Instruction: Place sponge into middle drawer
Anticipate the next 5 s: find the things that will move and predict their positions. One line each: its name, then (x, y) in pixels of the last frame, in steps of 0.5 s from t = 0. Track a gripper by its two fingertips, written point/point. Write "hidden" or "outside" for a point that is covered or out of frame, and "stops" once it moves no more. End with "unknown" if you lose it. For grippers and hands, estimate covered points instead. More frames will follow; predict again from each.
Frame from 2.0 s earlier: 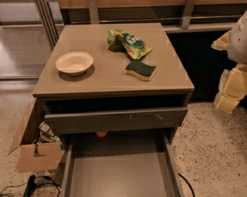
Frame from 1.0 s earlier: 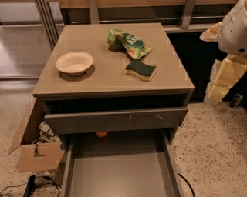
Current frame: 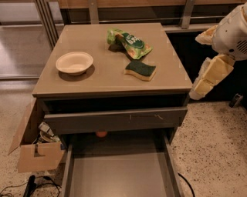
robot gripper: (194, 97)/(196, 39) (178, 90)/(191, 35) (164, 80)/(188, 27) (155, 76)/(177, 31) (146, 72)/(167, 34) (142, 73)/(162, 39) (139, 75)/(158, 42) (130, 77)/(148, 48) (129, 82)/(143, 55) (130, 86)/(143, 61) (130, 85)/(142, 62)

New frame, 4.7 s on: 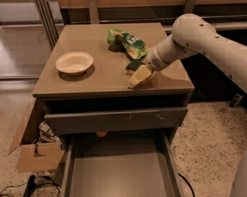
green and yellow sponge: (140, 71) (140, 71) (139, 72) (138, 74) (137, 74) (145, 70) (155, 75) (164, 84) (166, 93) (168, 105) (168, 126)
robot gripper: (130, 86)/(143, 61) (129, 84)/(141, 63) (130, 82)/(139, 66) (130, 81)/(138, 68) (130, 80)/(137, 68) (137, 76)/(145, 64) (147, 81)/(155, 68) (155, 90)/(164, 77) (158, 99)/(167, 86) (161, 111)/(169, 97) (160, 132)/(170, 116)

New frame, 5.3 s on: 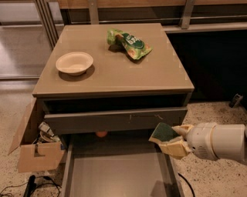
green and yellow sponge: (168, 140) (162, 146) (157, 152) (148, 155) (138, 159) (131, 160) (128, 164) (127, 165) stops
robot gripper: (160, 147)/(170, 130) (155, 153)/(164, 137) (150, 159)/(159, 143) (140, 162)/(148, 148) (131, 165)/(138, 152) (125, 166)/(132, 154) (122, 169)/(128, 158) (120, 169)/(127, 158) stops

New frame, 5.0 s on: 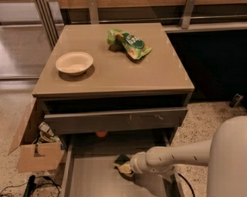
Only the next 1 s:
robot gripper: (119, 169)/(126, 159) (118, 171)/(128, 157) (115, 177)/(136, 152)

